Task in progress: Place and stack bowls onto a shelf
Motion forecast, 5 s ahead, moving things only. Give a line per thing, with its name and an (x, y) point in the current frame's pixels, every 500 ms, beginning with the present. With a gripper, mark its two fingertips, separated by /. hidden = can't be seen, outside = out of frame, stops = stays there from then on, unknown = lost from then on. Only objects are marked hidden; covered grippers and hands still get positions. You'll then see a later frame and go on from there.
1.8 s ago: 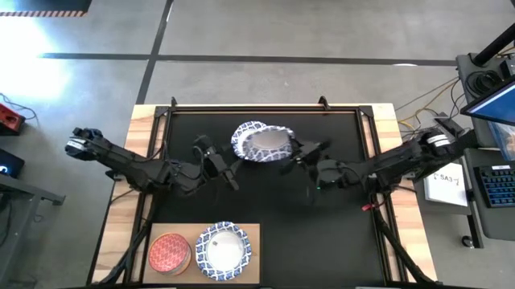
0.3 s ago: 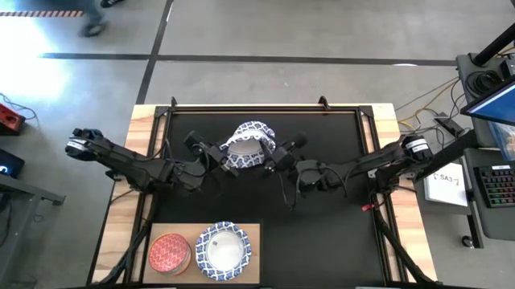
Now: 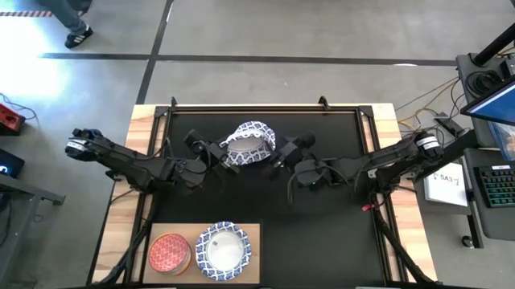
large blue-patterned bowl: (245, 149) (253, 172) (221, 206) (220, 231) (219, 239) (218, 243) (219, 248) (219, 254) (221, 254) stops
left gripper: (228, 145)/(229, 149) (235, 160)/(237, 162) (219, 187)/(220, 189) (220, 212)/(221, 214) (220, 220)/(221, 223) (219, 226)/(220, 228) (219, 231)/(221, 234) (221, 238)/(222, 240) (225, 235)/(222, 238) (226, 221)/(215, 229) (236, 197)/(222, 209)
right gripper: (276, 137)/(264, 151) (302, 148)/(293, 162) (323, 146)/(314, 159) (332, 149)/(322, 159) (334, 153)/(324, 162) stops

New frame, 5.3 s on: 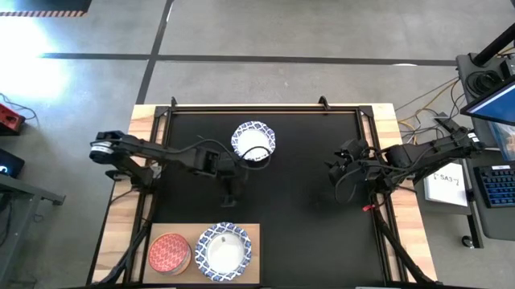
small blue-patterned bowl: (253, 141) (253, 141) (253, 141) (253, 141) (254, 141) (255, 148) (252, 158) (239, 180) (226, 201) (223, 230) (225, 239)
left gripper: (243, 181)/(229, 196) (251, 164)/(239, 179) (255, 152)/(244, 167) (253, 151)/(245, 164) (251, 154)/(247, 159) (248, 159)/(246, 162) (242, 168)/(241, 171) (227, 191)/(226, 193) (212, 214)/(211, 216) (205, 246)/(204, 249) (207, 255)/(205, 258)

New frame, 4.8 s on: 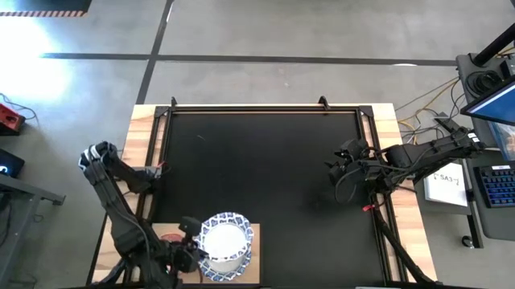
left gripper: (208, 254)/(205, 256) (207, 258)/(204, 260) (206, 258)/(204, 261) (209, 258)/(206, 261) (209, 257)/(201, 262) (206, 236)/(199, 246) (207, 197)/(204, 209) (211, 168)/(210, 178) (212, 156)/(212, 164) stops

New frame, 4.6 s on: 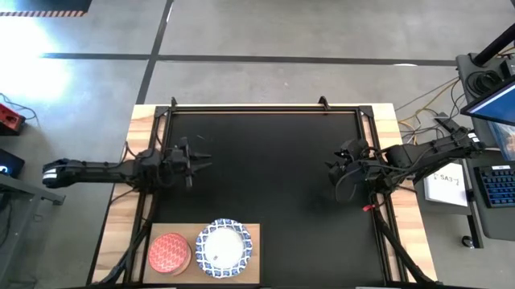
right gripper: (334, 153)/(324, 162) (334, 153)/(324, 162) (334, 153)/(324, 162) (334, 153)/(324, 162) (334, 153)/(324, 162) (335, 154)/(326, 163) (328, 157)/(324, 168) (331, 153)/(331, 166) (338, 149)/(338, 164) (339, 145)/(337, 159) (342, 136)/(338, 149)

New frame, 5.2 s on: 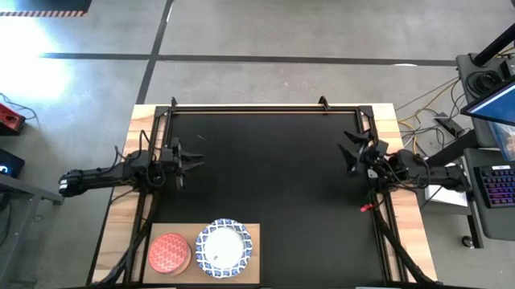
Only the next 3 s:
right gripper: (344, 132)/(338, 144) (349, 124)/(342, 134) (354, 116)/(345, 124) stops

